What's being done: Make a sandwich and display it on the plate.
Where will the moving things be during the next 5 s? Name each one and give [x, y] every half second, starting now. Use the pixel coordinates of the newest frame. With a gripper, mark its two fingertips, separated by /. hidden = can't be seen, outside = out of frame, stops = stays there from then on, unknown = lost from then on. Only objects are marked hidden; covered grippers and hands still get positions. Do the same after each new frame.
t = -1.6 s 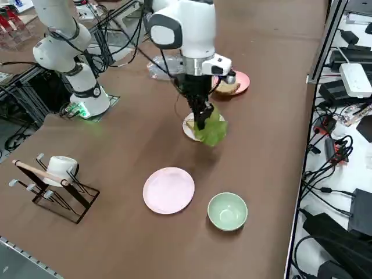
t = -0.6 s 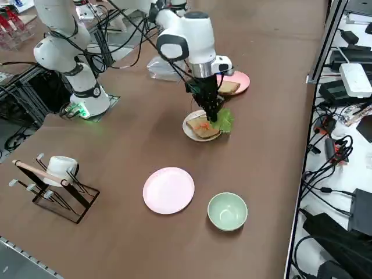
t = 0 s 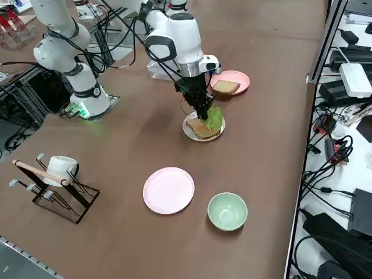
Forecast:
green lettuce leaf: [213, 119] [212, 121] [210, 123] [208, 124] stops
gripper: [204, 119]/[203, 119] [203, 121]/[202, 121] [202, 124]/[201, 123] [206, 125]/[196, 122] [210, 121]/[192, 115] [215, 99]/[200, 90] [222, 82]/[215, 72] [225, 78]/[224, 63] [227, 90]/[229, 74] [223, 96]/[228, 80] [221, 99]/[225, 84]

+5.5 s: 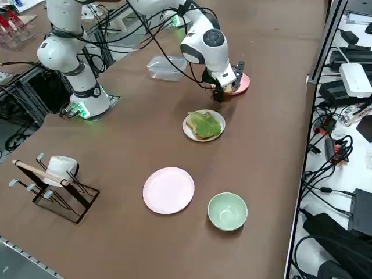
plain bread slice: [226, 87] [226, 87] [226, 87] [226, 85] [225, 83] [219, 81] [213, 80] [208, 85] [205, 97] [202, 109] [202, 114]
gripper: [220, 101]/[225, 86] [221, 101]/[225, 89] [222, 99]/[225, 90] [223, 96]/[224, 93] [226, 89]/[227, 88] [226, 76]/[226, 75] [221, 77]/[221, 75] [210, 102]/[209, 100] [205, 114]/[204, 112] stops

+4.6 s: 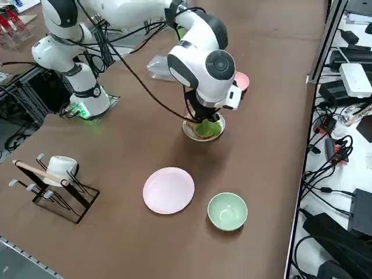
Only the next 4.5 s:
gripper: [204, 114]/[203, 113] [203, 114]/[203, 112] [205, 116]/[204, 114] [207, 119]/[203, 111] [210, 120]/[204, 109] [217, 119]/[208, 101] [220, 108]/[212, 87] [212, 86]/[210, 64] [196, 63]/[203, 45] [177, 45]/[189, 31]

